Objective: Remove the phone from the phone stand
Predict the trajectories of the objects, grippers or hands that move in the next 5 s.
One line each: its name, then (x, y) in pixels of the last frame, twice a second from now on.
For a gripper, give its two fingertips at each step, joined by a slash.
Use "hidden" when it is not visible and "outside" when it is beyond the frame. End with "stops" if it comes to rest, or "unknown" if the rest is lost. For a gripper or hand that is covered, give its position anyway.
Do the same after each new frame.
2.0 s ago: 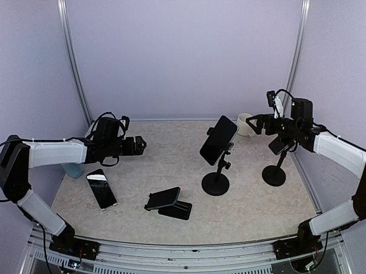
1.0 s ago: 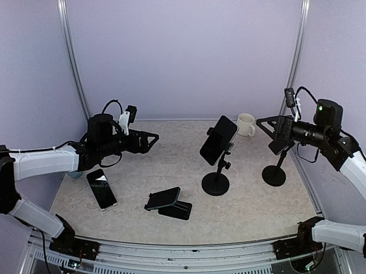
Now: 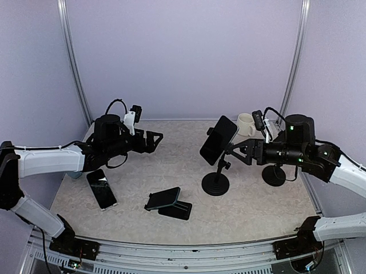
robot's left gripper: (144, 132)/(162, 136) (145, 132)/(163, 136) (153, 127)/(172, 134) (180, 134)/(197, 148) (200, 135)/(215, 152) (211, 141)/(227, 159) (210, 140)/(225, 153) (209, 140)/(223, 152) (208, 140)/(221, 150) (207, 140)/(219, 151) (213, 145)/(222, 156)
robot's right gripper: (229, 150)/(240, 149) (223, 150)/(233, 150) (226, 145)/(231, 146) (226, 145)/(230, 145) stops

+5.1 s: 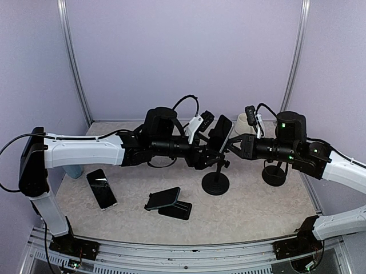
black phone with silver edge: (218, 139) (217, 133) (189, 111) (156, 105) (149, 112) (145, 115) (144, 117) (149, 126) (160, 136) (170, 146) (177, 154)
tall black phone stand with side knob: (217, 163) (217, 162) (212, 157) (204, 148) (198, 130) (187, 119) (184, 117) stops
robot's left gripper: (214, 145)/(223, 156) (220, 142)/(227, 155) (194, 120)/(202, 130) (158, 113)/(168, 115) (150, 121)/(160, 121) (145, 123)/(156, 123) (145, 125)/(155, 126) (146, 135)/(158, 134) (156, 142)/(170, 141) (164, 153)/(179, 153) (171, 158)/(187, 158)
robot's right gripper: (224, 144)/(228, 144) (222, 142)/(225, 142) (214, 136)/(218, 136) (204, 126)/(209, 127) (197, 109)/(201, 110) (185, 96)/(189, 97) (183, 96)/(187, 97) (181, 89)/(190, 92) (189, 83)/(203, 86) (206, 84)/(221, 86) (218, 93)/(234, 95)

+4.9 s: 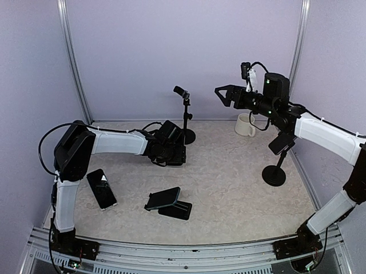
robot's left gripper: (169, 158)/(185, 158) (173, 162)/(188, 161) (174, 162)/(189, 161) (174, 162)/(189, 161) (172, 162)/(191, 161) (173, 155)/(194, 154) (175, 147)/(196, 147) (176, 147)/(198, 147) (174, 144)/(196, 144) stops
robot's right gripper: (216, 90)/(231, 91) (222, 94)/(238, 96) (224, 94)/(240, 96) (225, 94)/(241, 96) (225, 94)/(241, 96) (228, 93)/(244, 94) (258, 103)/(275, 106) (279, 129)/(296, 136) (287, 141)/(299, 152) (285, 140)/(293, 150) (286, 139)/(292, 145)

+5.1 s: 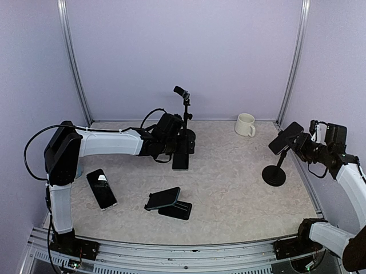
black phone with purple edge: (286, 138) (286, 138) (281, 139) (262, 138) (244, 139) (236, 139) (230, 140) (227, 140) stops
short black round-base phone stand: (278, 160) (278, 160) (273, 161) (255, 161) (239, 161) (232, 162) (227, 162) (225, 162) stops
robot's left gripper: (173, 144)/(194, 144) (171, 144)/(193, 144) (173, 143)/(194, 143) (185, 140)/(206, 143) (212, 138)/(230, 146) (214, 143)/(232, 150) (218, 146)/(236, 154) (218, 147)/(234, 155) (218, 147)/(232, 153) stops
robot's right gripper: (287, 139)/(292, 145) (286, 140)/(290, 144) (283, 141)/(286, 144) (265, 141)/(267, 143) (246, 142)/(248, 144) (236, 143)/(238, 145) (232, 143)/(234, 145) stops

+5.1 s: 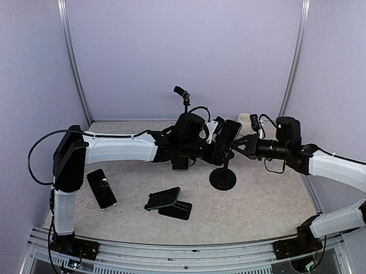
black phone with purple edge: (226, 142) (226, 141) (218, 134) (218, 136) (218, 136) (218, 136) (218, 136) (220, 136) (220, 137) (225, 138) (225, 135)
short black round-base phone stand: (224, 163) (224, 163) (219, 156) stops
robot's left gripper: (217, 149)/(230, 154) (217, 149)/(230, 155) (209, 143)/(223, 148) (211, 144)/(224, 150) (211, 144)/(224, 150) (210, 144)/(224, 149) (210, 144)/(224, 148) (212, 145)/(225, 149) (210, 144)/(224, 147) (215, 147)/(226, 151) (230, 149)/(239, 154)
robot's right gripper: (231, 144)/(233, 146) (232, 143)/(235, 146) (236, 136)/(241, 140) (229, 134)/(234, 138) (225, 137)/(229, 140) (223, 136)/(225, 138) (224, 136)/(227, 137) (227, 137)/(229, 139) (229, 138)/(230, 140) stops

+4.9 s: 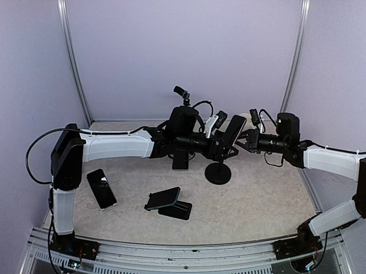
black phone with purple edge: (231, 138) (204, 127) (185, 125) (174, 129) (172, 128) (173, 127) (178, 126) (189, 131) (195, 134) (198, 135) (199, 136)
short black round-base phone stand: (220, 158) (217, 150) (216, 137) (216, 123) stops
robot's left gripper: (227, 148)/(237, 153) (211, 142)/(221, 147) (185, 134)/(196, 138) (173, 138)/(185, 142) (171, 136)/(183, 140) (171, 136)/(184, 139) (176, 134)/(190, 136) (183, 139)/(199, 140) (191, 141)/(207, 144) (193, 143)/(209, 146) (193, 144)/(209, 147)
robot's right gripper: (231, 138)/(233, 140) (229, 134)/(230, 136) (223, 117)/(225, 118) (223, 103)/(225, 105) (220, 103)/(222, 105) (218, 100)/(224, 106) (225, 99)/(232, 105) (216, 120)/(222, 121) (208, 131)/(214, 131) (204, 135)/(208, 136) (203, 139)/(203, 139)

